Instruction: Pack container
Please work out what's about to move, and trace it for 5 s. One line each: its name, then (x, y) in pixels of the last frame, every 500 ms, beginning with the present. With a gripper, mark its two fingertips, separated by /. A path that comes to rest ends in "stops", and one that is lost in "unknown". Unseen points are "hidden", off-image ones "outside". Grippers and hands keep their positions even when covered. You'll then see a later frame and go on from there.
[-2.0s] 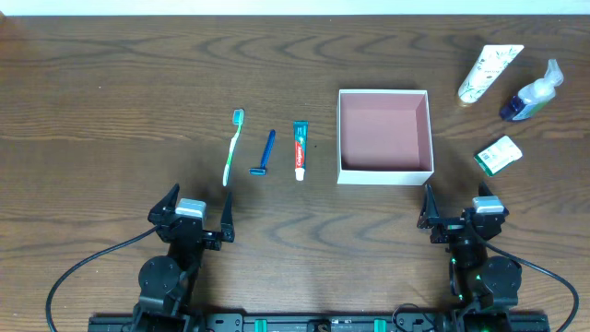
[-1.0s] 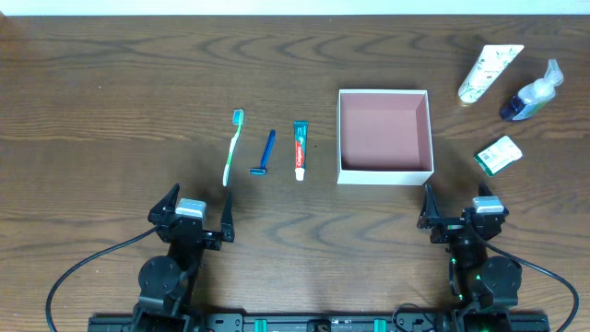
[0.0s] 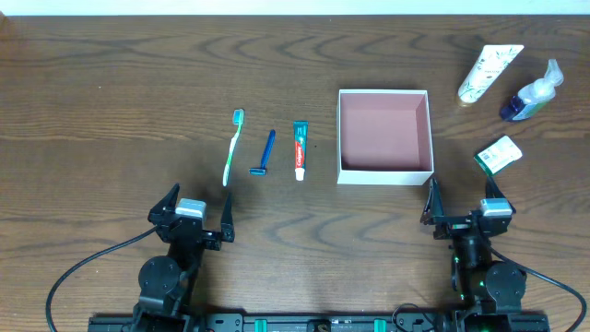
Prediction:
robot's right gripper: (434, 182)/(486, 182) (444, 184)/(505, 171) (423, 78)/(476, 63) outside/(503, 16) outside/(516, 40) (504, 8)/(505, 60) (508, 18)/(507, 69) (506, 24)/(506, 72) (505, 41)/(505, 65) (502, 53)/(502, 69) (499, 67)/(499, 71)

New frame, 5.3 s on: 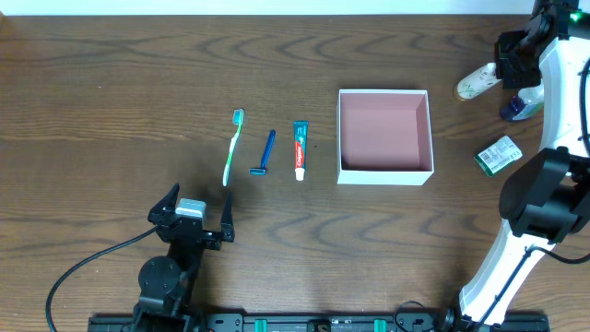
white lotion tube: (485, 77) (470, 43) (439, 16) (402, 65) (381, 94) (370, 100) (362, 103) (354, 100) stops
robot's right gripper: (499, 68)/(499, 71) (506, 32)/(506, 34) (463, 9)/(465, 11) (401, 68)/(403, 69) (388, 79)/(391, 79) (370, 83)/(373, 84) (364, 88)/(366, 89) (346, 85)/(374, 90) (357, 41)/(404, 50) (515, 21)/(555, 59) (563, 43)/outside

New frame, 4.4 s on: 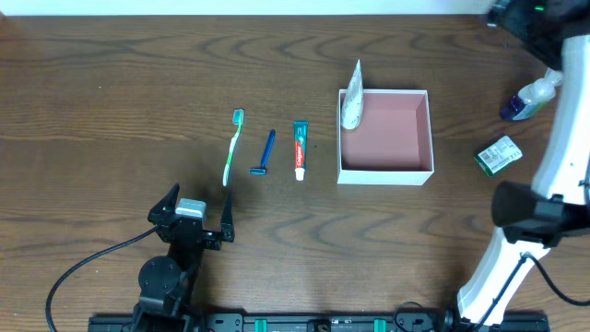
blue soap pump bottle: (533, 96) (533, 96) (533, 96) (533, 96) (533, 96) (532, 96) (530, 96) (525, 97) (508, 79) (465, 68) (413, 82)
robot's right gripper: (503, 17)/(547, 51) (561, 41)/outside (549, 66)/outside (537, 75)/(588, 73) (525, 81)/(567, 79) (534, 77)/(559, 77) (541, 75)/(555, 75) (540, 73)/(553, 75) (539, 31)/(549, 33) (470, 30)/(481, 30) (408, 46)/(419, 45)

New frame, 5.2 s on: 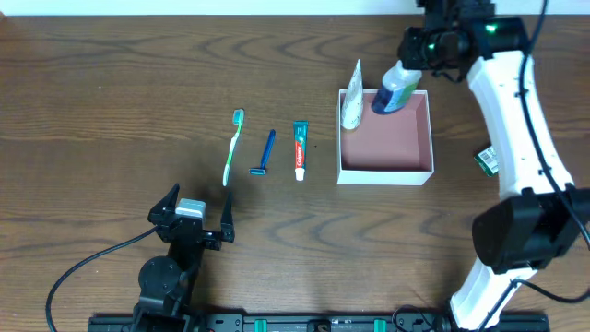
blue soap pump bottle: (398, 84) (398, 89) (398, 89) (391, 91) (388, 94) (392, 102) stops
robot's right gripper: (400, 50)/(411, 50) (404, 52)/(415, 54) (399, 57)/(411, 60) (393, 59)/(406, 62) (387, 64)/(400, 67) (386, 64)/(403, 67) (386, 57)/(405, 61) (458, 41)/(499, 59) (504, 96)/(542, 132) (504, 138)/(530, 176) (502, 139)/(527, 176)

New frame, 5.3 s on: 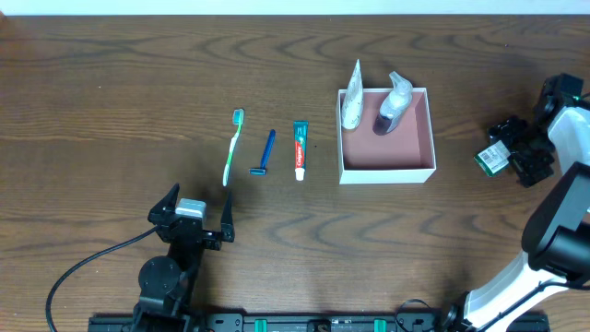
green and white soap packet: (498, 155) (498, 155) (499, 156) (501, 161) (504, 148) (473, 116) (418, 130) (402, 147) stops
robot's right gripper: (493, 145)/(518, 180) (490, 142)/(515, 177) (484, 147)/(510, 179) (489, 155)/(503, 173) (497, 152)/(512, 168) (461, 104)/(481, 116) (407, 109)/(432, 116) (406, 125)/(431, 130) (446, 96)/(489, 114) (506, 104)/(537, 141) (496, 136)/(522, 171)

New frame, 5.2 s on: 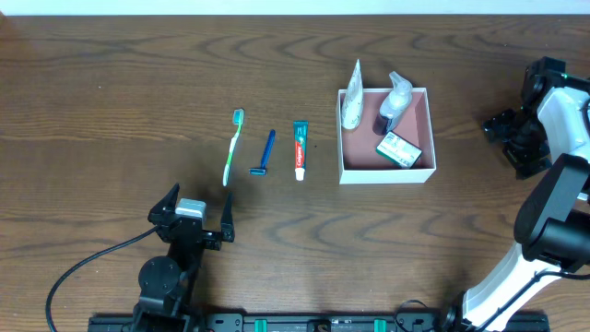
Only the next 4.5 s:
robot's left gripper: (180, 181)/(230, 193) (206, 177)/(252, 200) (254, 136)/(290, 164) (258, 118)/(300, 128) (274, 135)/(314, 144) (278, 140)/(318, 144) (278, 147)/(319, 150) (278, 142)/(320, 143) (282, 151)/(321, 152) (286, 145)/(325, 147)

